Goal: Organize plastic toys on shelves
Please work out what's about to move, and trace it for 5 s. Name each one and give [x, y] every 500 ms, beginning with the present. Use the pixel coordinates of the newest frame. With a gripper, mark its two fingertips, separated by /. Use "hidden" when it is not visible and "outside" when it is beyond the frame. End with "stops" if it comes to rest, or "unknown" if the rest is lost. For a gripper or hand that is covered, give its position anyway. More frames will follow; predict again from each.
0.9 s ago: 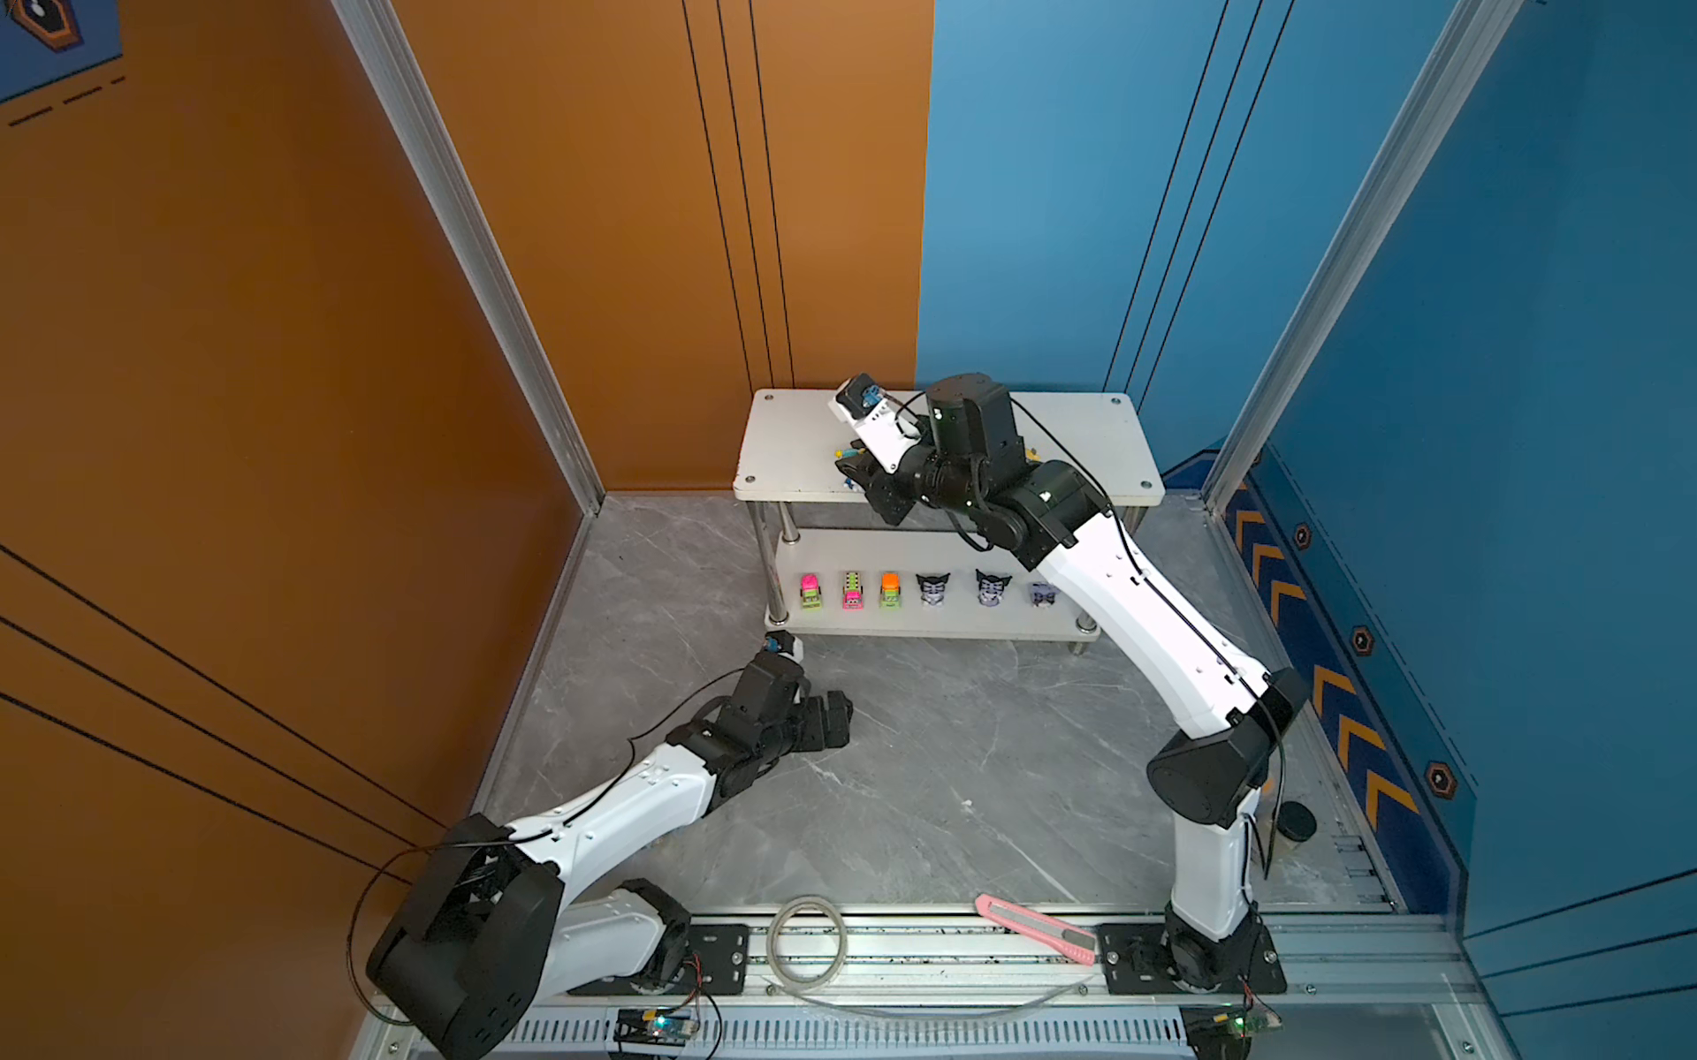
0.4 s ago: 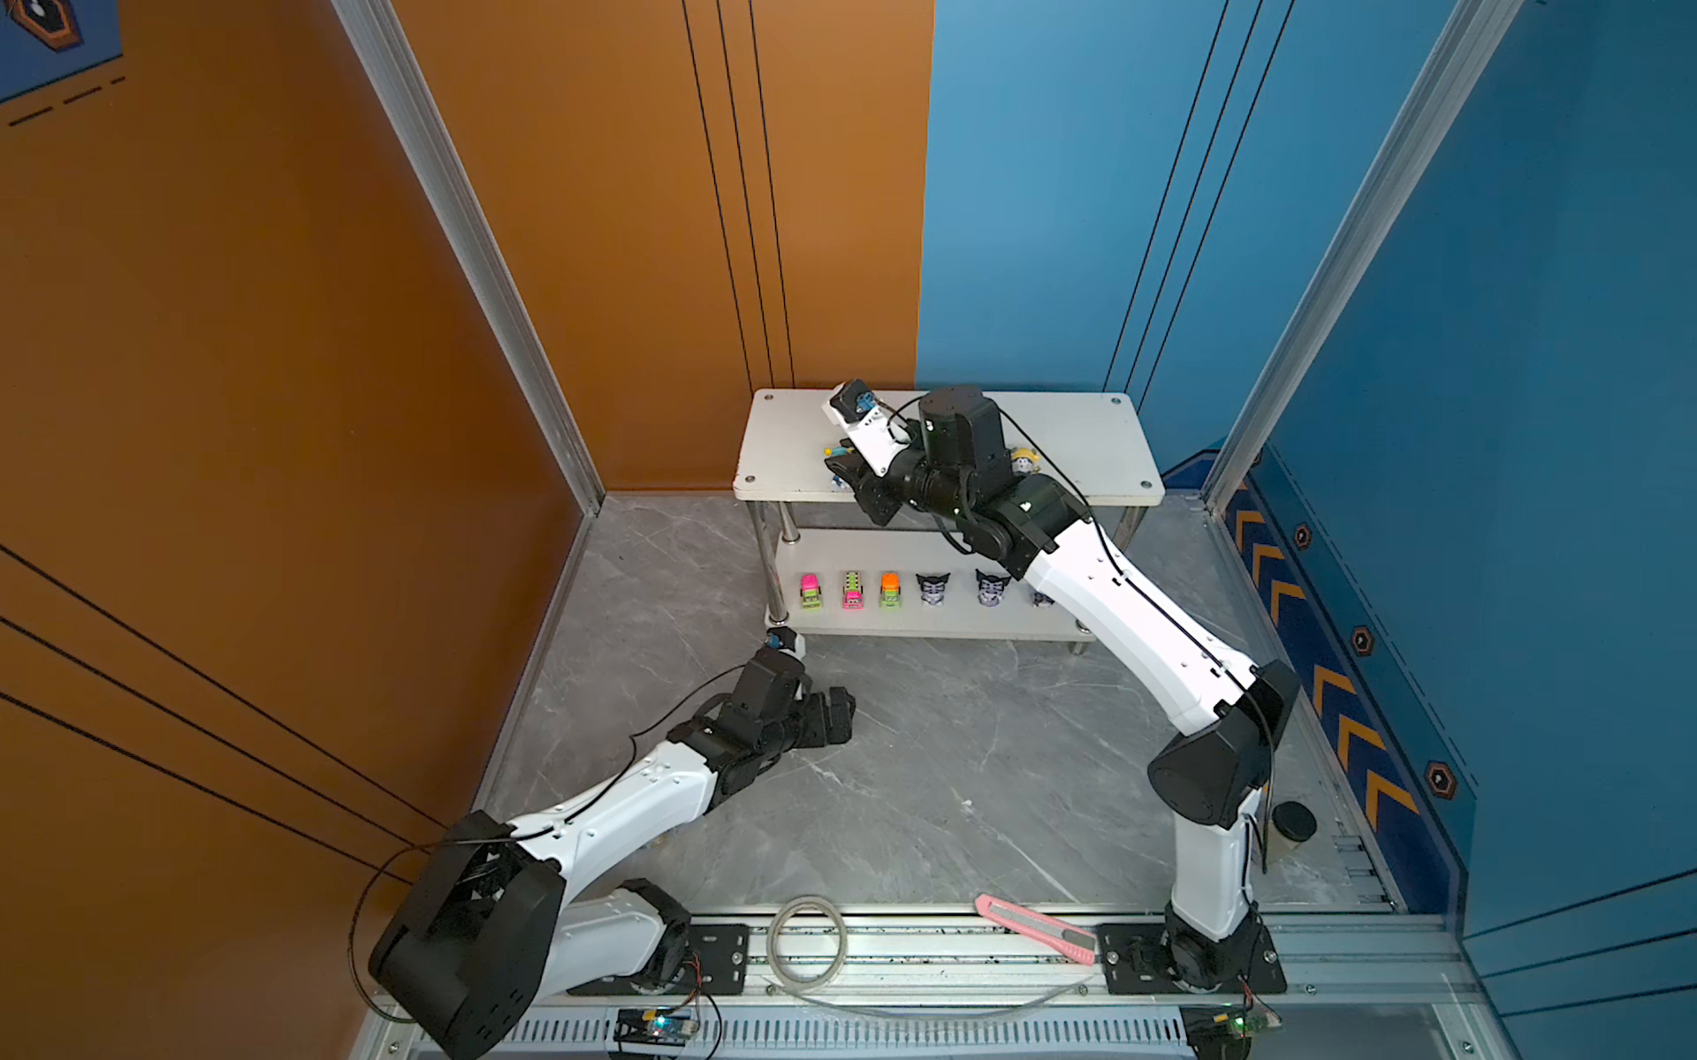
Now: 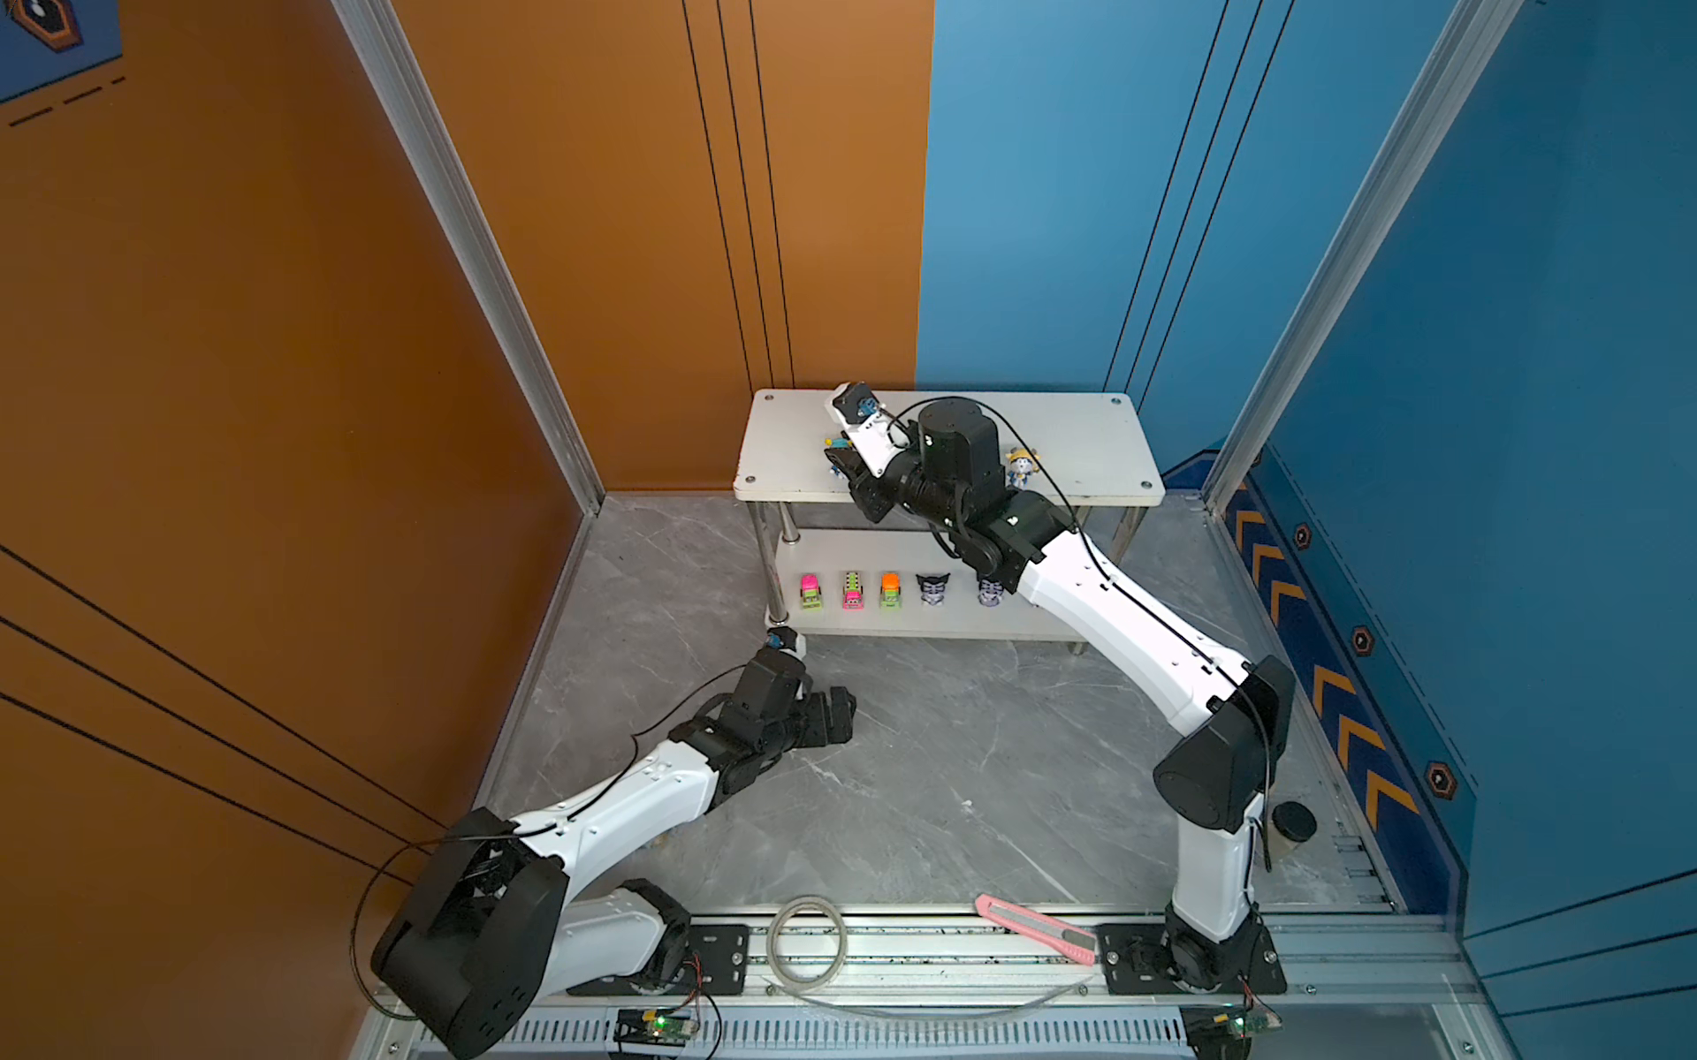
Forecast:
robot's left gripper: [794, 706]/[853, 703] [795, 706]/[854, 702] [795, 706]/[854, 702] [795, 706]/[854, 702] [792, 701]/[851, 698] [723, 649]/[792, 645] [677, 687]/[750, 685] [656, 680]/[723, 676] [660, 657]/[723, 654] [667, 636]/[730, 634] [668, 637]/[731, 636]
robot's right gripper: [831, 450]/[844, 436] [832, 449]/[845, 436] [826, 460]/[852, 436] [821, 452]/[852, 423] [808, 463]/[870, 404] [1032, 610]/[1117, 571] [1127, 704]/[1213, 707] [1158, 702]/[1236, 721] [1126, 660]/[1195, 672] [1120, 643]/[1189, 650] [1098, 642]/[1164, 647]

